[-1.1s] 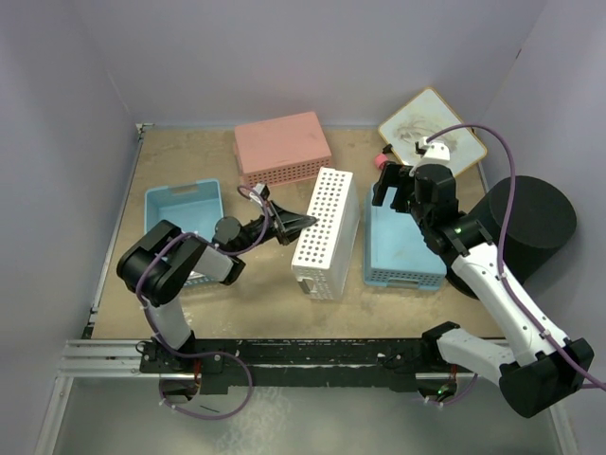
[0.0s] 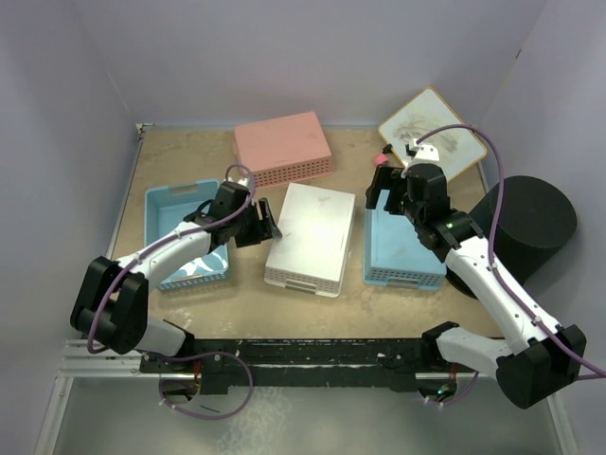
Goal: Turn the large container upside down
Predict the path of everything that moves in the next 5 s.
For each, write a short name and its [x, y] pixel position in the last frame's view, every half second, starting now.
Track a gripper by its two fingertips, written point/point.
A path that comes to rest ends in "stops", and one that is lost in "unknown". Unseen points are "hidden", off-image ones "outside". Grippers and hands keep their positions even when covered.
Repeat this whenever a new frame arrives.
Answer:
light blue perforated basket: [187, 233] [187, 233] [192, 230] [206, 208] [225, 198] [237, 203] [234, 203] [232, 203] [229, 203] [219, 205] [202, 223]
robot's left gripper: [261, 240]/[280, 235] [212, 230]/[236, 226] [224, 241]/[227, 241] [226, 199]/[227, 198] [236, 192]/[237, 191] [232, 200]/[234, 195] [204, 202]/[214, 193] [206, 180]/[218, 174] [213, 187]/[215, 186] [192, 193]/[194, 192] [163, 214]/[165, 213]
robot's right gripper: [368, 191]/[403, 194] [363, 195]/[397, 197] [362, 196]/[396, 198] stops

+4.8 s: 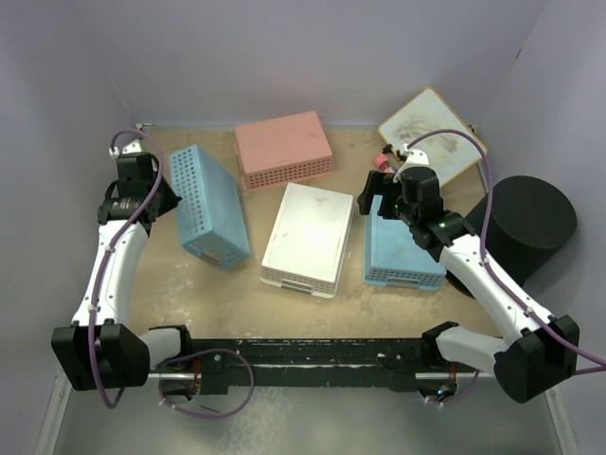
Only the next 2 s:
light blue perforated basket: [208, 207] [193, 242] [181, 259] stops
robot's left gripper: [173, 200]/[175, 199] [137, 220]/[154, 210] [182, 196]/[206, 188] [189, 210]/[214, 203] [162, 204]/[187, 191]
robot's right gripper: [360, 198]/[393, 200] [358, 199]/[390, 201] [353, 202]/[385, 202] [348, 208]/[380, 208] [358, 202]/[390, 208]

